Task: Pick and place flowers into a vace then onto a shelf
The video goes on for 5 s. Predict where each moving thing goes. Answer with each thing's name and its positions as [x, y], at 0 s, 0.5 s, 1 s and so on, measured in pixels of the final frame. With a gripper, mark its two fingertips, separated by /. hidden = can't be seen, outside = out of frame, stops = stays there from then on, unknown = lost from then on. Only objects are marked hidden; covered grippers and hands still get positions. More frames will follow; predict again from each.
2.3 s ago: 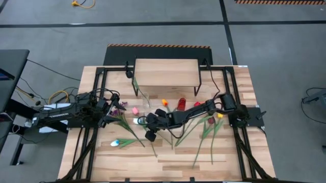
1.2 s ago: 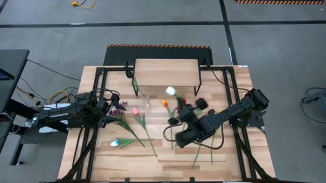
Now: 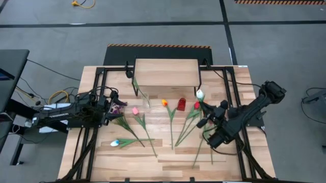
white and blue tulip: [204, 109] [194, 114] [185, 118] [176, 123] [182, 98] [181, 88] [180, 85] [179, 86] [179, 87] [179, 89] [179, 91]
robot's right gripper: [200, 102]/[200, 102] [199, 113]/[199, 113] [190, 131]/[190, 131] [171, 120]/[171, 120] [179, 93]/[179, 93] [178, 82]/[178, 82] [177, 82]/[177, 82] [177, 83]/[177, 83] [177, 84]/[177, 84] [177, 86]/[177, 85] [177, 93]/[178, 91]

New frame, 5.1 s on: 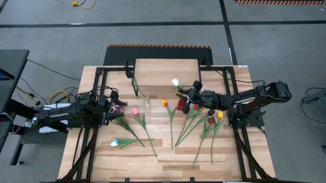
robot's left gripper: [127, 105]/[124, 115] [127, 105]/[124, 115] [127, 105]/[124, 115] [127, 105]/[124, 115] [127, 105]/[124, 115] [127, 105]/[124, 114] [125, 115]/[119, 124] [122, 122]/[114, 131] [129, 117]/[125, 125] [136, 129]/[134, 138] [128, 142]/[128, 152]
robot's right gripper: [177, 94]/[178, 92] [175, 103]/[176, 100] [173, 119]/[173, 116] [150, 136]/[150, 133] [143, 137]/[142, 134] [148, 138]/[147, 134] [152, 140]/[151, 137] [156, 138]/[155, 135] [161, 141]/[160, 138] [169, 133]/[167, 130] [173, 133]/[171, 130]

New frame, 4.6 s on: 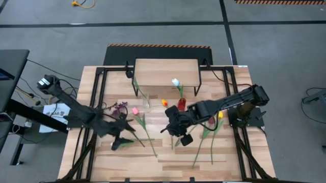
white and blue tulip: [130, 142] [130, 142] [130, 142] [130, 142] [130, 140] [134, 134] [138, 129] [143, 119] [146, 111] [148, 109] [150, 109]
robot's left gripper: [135, 133]/[133, 143] [126, 141]/[127, 151] [123, 135]/[125, 144] [122, 140]/[123, 143] [121, 142]/[121, 142] [117, 138]/[117, 138] [128, 128]/[128, 128] [138, 111]/[138, 111] [142, 102]/[141, 102] [146, 102]/[146, 102] [147, 102]/[147, 102]
robot's right gripper: [171, 133]/[169, 130] [173, 133]/[171, 130] [173, 134]/[171, 130] [173, 135]/[172, 131] [173, 135]/[172, 131] [175, 134]/[173, 131] [173, 136]/[171, 132] [171, 136]/[170, 132] [161, 123]/[161, 119] [156, 111]/[156, 108] [156, 116]/[156, 113]

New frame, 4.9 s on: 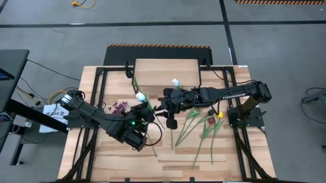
robot's right gripper: [156, 115]/[156, 112] [156, 117]/[155, 114] [154, 114]/[154, 111] [155, 120]/[154, 116] [158, 123]/[158, 119] [156, 112]/[156, 109] [153, 113]/[153, 109] [152, 112]/[152, 108] [150, 111]/[150, 107] [151, 108]/[151, 108] [151, 108]/[151, 108]

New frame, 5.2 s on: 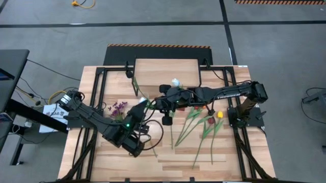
white and blue tulip: [155, 108] [155, 103] [163, 98] [177, 94] [191, 90] [188, 88] [188, 83] stops
robot's left gripper: [146, 100]/[145, 102] [134, 103]/[136, 109] [135, 115]/[136, 123] [136, 126]/[134, 134] stops
robot's right gripper: [151, 108]/[151, 108] [153, 105]/[153, 104] [149, 107]/[149, 106] [171, 94]/[171, 93] [187, 91]/[187, 91] [183, 90]/[183, 90] [186, 81]/[187, 81] [187, 81]/[187, 81] [187, 80]/[187, 80] [187, 81]/[187, 81] [185, 83]/[186, 82]

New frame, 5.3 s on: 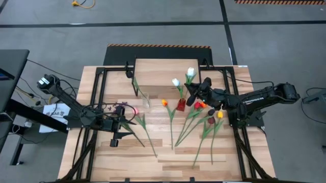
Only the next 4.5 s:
white and blue tulip: [188, 82] [182, 90] stops
robot's right gripper: [185, 83]/[186, 82] [182, 91]/[185, 87] [183, 97]/[187, 91] [188, 112]/[190, 107] [174, 127]/[175, 122] [158, 131]/[160, 126] [150, 130]/[151, 126] [144, 130]/[146, 126] stops

